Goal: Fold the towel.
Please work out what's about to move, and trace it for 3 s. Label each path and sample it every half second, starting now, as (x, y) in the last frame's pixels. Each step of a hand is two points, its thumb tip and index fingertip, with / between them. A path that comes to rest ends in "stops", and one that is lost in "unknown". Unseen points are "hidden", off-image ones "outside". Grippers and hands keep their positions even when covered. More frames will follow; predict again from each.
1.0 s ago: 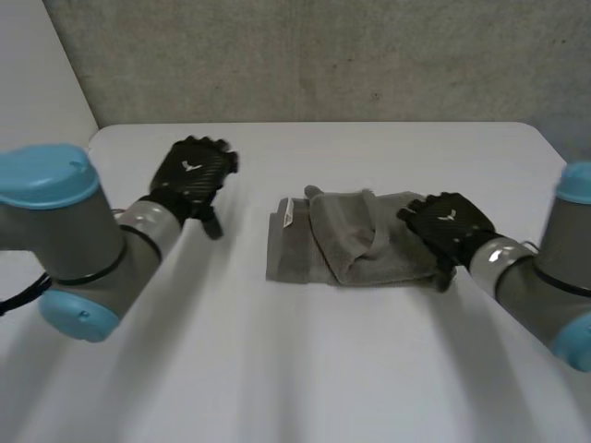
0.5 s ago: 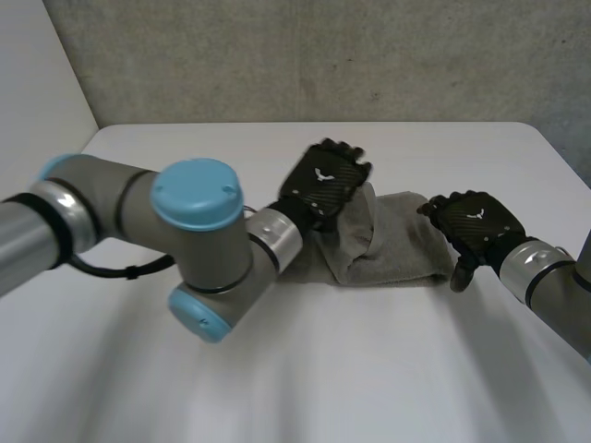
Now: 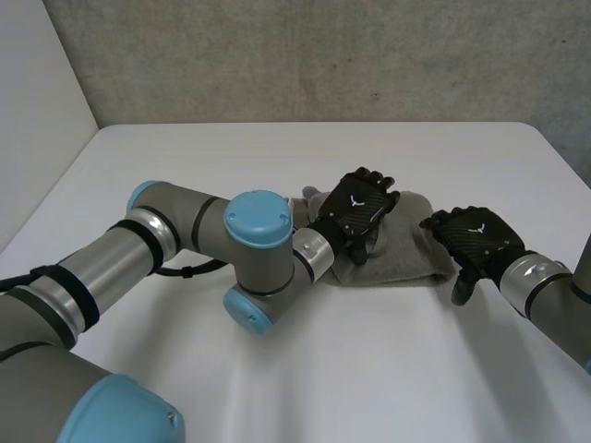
gray towel: (357, 238) (351, 239) (353, 238) (351, 242) (346, 251) (347, 256) (347, 260)
left hand: (359, 260)/(395, 197) (269, 246)/(292, 179) (269, 250)/(287, 180) (261, 237)/(275, 166) (247, 220)/(255, 148) (297, 242)/(304, 173) (299, 272)/(307, 206)
right hand: (458, 301)/(422, 224) (451, 302)/(415, 227) (443, 287)/(416, 237) (406, 289)/(374, 245) (348, 303)/(296, 245) (392, 275)/(360, 200) (394, 279)/(373, 205)

